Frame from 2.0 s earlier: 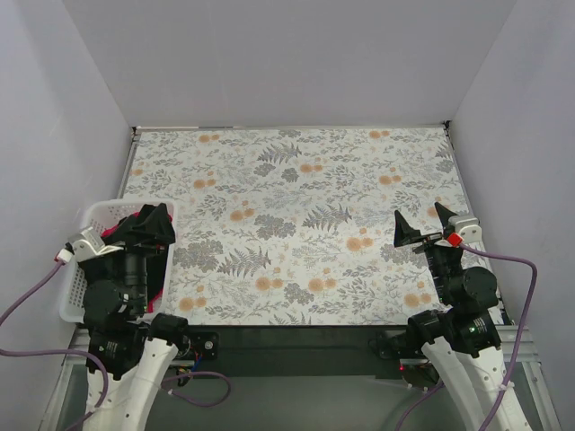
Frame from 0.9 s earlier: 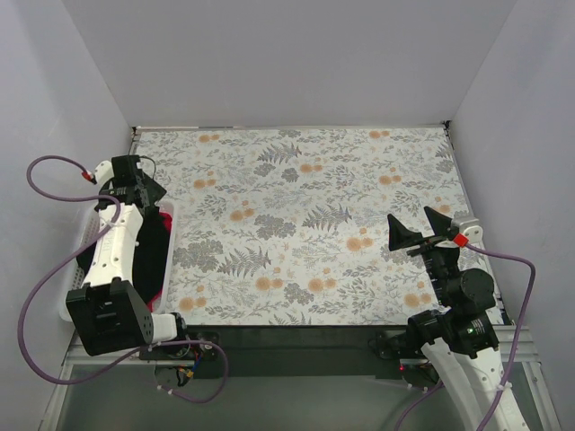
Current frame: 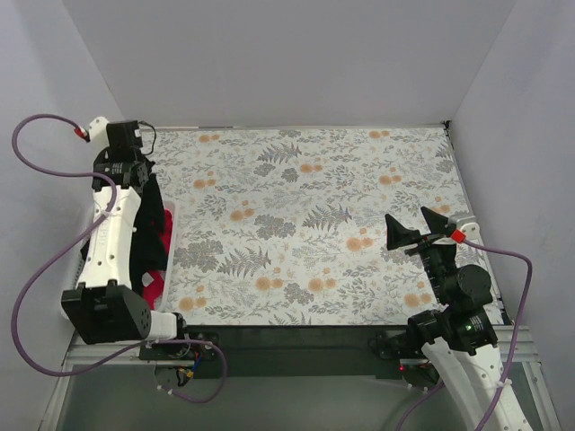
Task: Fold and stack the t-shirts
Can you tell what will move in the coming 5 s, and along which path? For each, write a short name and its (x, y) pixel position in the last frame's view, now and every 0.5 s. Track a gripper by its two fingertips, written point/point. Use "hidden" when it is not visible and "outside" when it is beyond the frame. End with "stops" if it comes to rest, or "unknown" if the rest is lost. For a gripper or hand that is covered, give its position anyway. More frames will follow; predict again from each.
black t-shirt: (135, 232) (219, 180) (304, 220) (310, 232) (307, 231) (306, 231) (302, 226) (306, 203) (304, 199) (303, 199) (307, 198)
robot's left gripper: (138, 168)/(138, 168) (239, 105)/(239, 105) (346, 152)/(346, 152) (326, 211)/(350, 214) (230, 233)/(254, 227) (228, 243)/(244, 239) (234, 250)/(235, 250) (250, 227)/(250, 227) (241, 239)/(242, 239) (240, 242)/(240, 242) (240, 244)/(240, 244)
robot's right gripper: (387, 213)/(421, 206) (383, 213)/(415, 206) (386, 211)/(420, 205) (381, 209)/(414, 203) (345, 231)/(370, 227) (351, 249)/(376, 248) (364, 222)/(365, 222) (326, 140)/(356, 133) (320, 232)/(336, 229) (286, 233)/(301, 233) (279, 230)/(289, 231)

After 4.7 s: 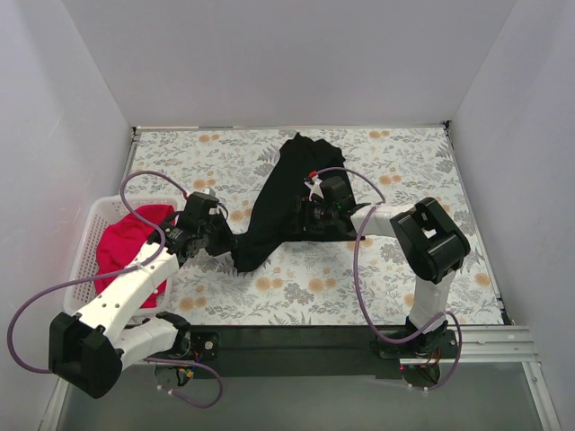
black t-shirt: (302, 199) (312, 197) (322, 194) (332, 191) (350, 198) (362, 203) (354, 199) (337, 197) (335, 204) stops
robot's left gripper: (240, 244)/(240, 244) (239, 244)/(240, 244) (240, 234)/(240, 234) (298, 196)/(298, 196) (307, 252)/(331, 253) (302, 250)/(324, 250) (327, 236)/(329, 236) (286, 212)/(286, 212) (284, 195)/(306, 201) (236, 224)/(251, 218) (265, 220)/(272, 217)
robot's right gripper: (281, 230)/(295, 231) (281, 227)/(283, 227) (287, 222)/(287, 222) (363, 167)/(363, 167) (422, 184)/(428, 186) (377, 221)/(397, 224) (369, 248)/(396, 251) (362, 231)/(362, 231) (387, 222)/(387, 222) (390, 230)/(390, 230) (387, 233)/(387, 233)

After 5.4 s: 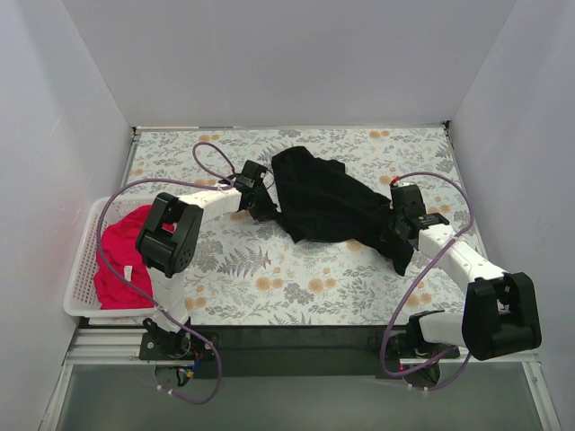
black t-shirt: (334, 204) (331, 205) (310, 215) (302, 242) (305, 227) (312, 195) (307, 198) (307, 198) (310, 199) (306, 184) (299, 172)
robot's left gripper: (276, 217)/(278, 216) (246, 204)/(246, 204) (191, 203)/(191, 203) (185, 220)/(185, 220) (183, 221)/(183, 221) (189, 193)/(189, 193) (194, 194)/(194, 194) (191, 194)/(191, 194) (191, 195)/(191, 195) (181, 171)/(181, 171) (104, 99)/(104, 99)
robot's right gripper: (385, 235)/(385, 235) (386, 232)/(386, 232) (359, 251)/(363, 250) (360, 232)/(382, 231) (353, 223)/(359, 224) (382, 158)/(401, 164) (354, 246)/(370, 247) (347, 245)/(361, 245) (356, 247)/(356, 247) (403, 191)/(403, 191) (520, 105)/(520, 105)

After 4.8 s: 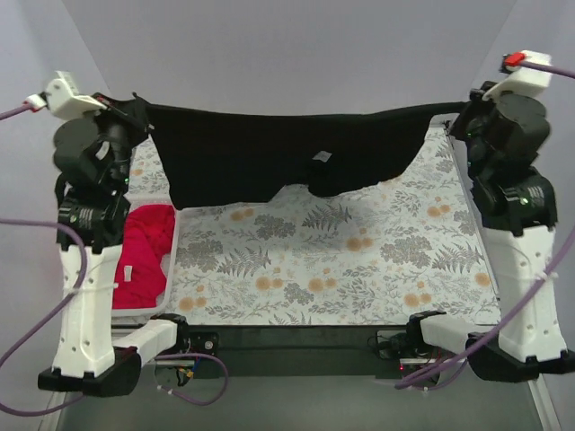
black t-shirt: (287, 153) (314, 195) (299, 250) (296, 245) (296, 242) (296, 240) (295, 244) (294, 250) (292, 255) stops
robot's left gripper: (137, 99)/(137, 99) (80, 111)/(80, 111) (186, 123)/(186, 123) (213, 168)/(213, 168) (211, 156)/(211, 156) (210, 152)/(210, 152) (204, 157)/(204, 157) (201, 171)/(201, 171) (192, 174)/(192, 174) (195, 198)/(195, 198) (191, 197)/(193, 196)
robot's right gripper: (471, 103)/(471, 103) outside (448, 105)/(448, 105) (389, 149)/(389, 149) (392, 144)/(392, 144) (391, 144)/(391, 144) (392, 159)/(392, 159) (388, 197)/(388, 197) (390, 208)/(390, 208) (381, 254)/(381, 254) (379, 223)/(397, 229)

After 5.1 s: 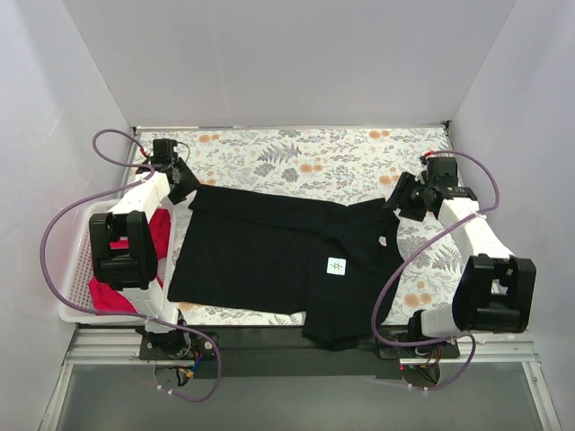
black t-shirt: (290, 259) (290, 259) (295, 251) (306, 234) (307, 229) stops
robot's left gripper: (187, 197)/(196, 190) (200, 188)/(210, 181) (209, 197)/(216, 192) (218, 177)/(224, 172) (209, 177)/(225, 167) (197, 208)/(220, 198) (189, 218)/(212, 208) (189, 217)/(212, 207) (189, 217)/(212, 207) (191, 218)/(213, 209) (196, 218)/(218, 209)
robot's right gripper: (384, 205)/(399, 213) (381, 198)/(390, 205) (383, 199)/(383, 199) (396, 167)/(396, 167) (394, 158)/(407, 161) (341, 204)/(357, 197) (343, 210)/(349, 204) (341, 201)/(347, 195) (346, 195)/(346, 195) (336, 199)/(341, 194) (386, 203)/(395, 204)

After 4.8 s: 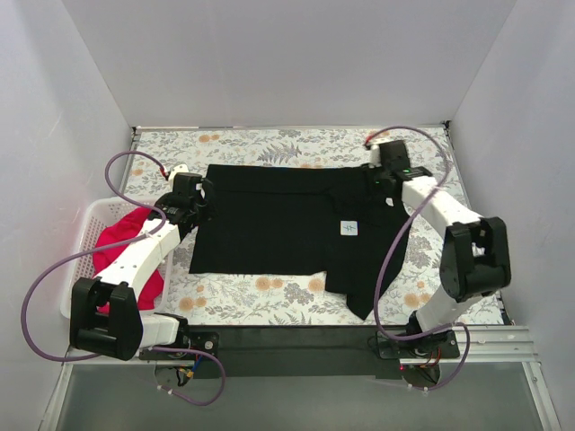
robot's left gripper: (192, 219)/(214, 209) (199, 217)/(220, 208) (199, 218)/(220, 209) (198, 218)/(220, 209) (197, 201)/(212, 192) (202, 185)/(213, 179) (206, 186)/(210, 184) (207, 182)/(207, 182) (206, 174)/(206, 174) (205, 176)/(205, 176) (205, 180)/(205, 180)
robot's right gripper: (366, 194)/(377, 192) (379, 220)/(386, 224) (379, 219)/(379, 220) (387, 213)/(387, 213) (384, 228)/(384, 228) (382, 223)/(382, 223) (382, 225)/(382, 225) (382, 221)/(382, 221) (390, 203)/(390, 203) (396, 201)/(396, 201) (398, 200)/(398, 200)

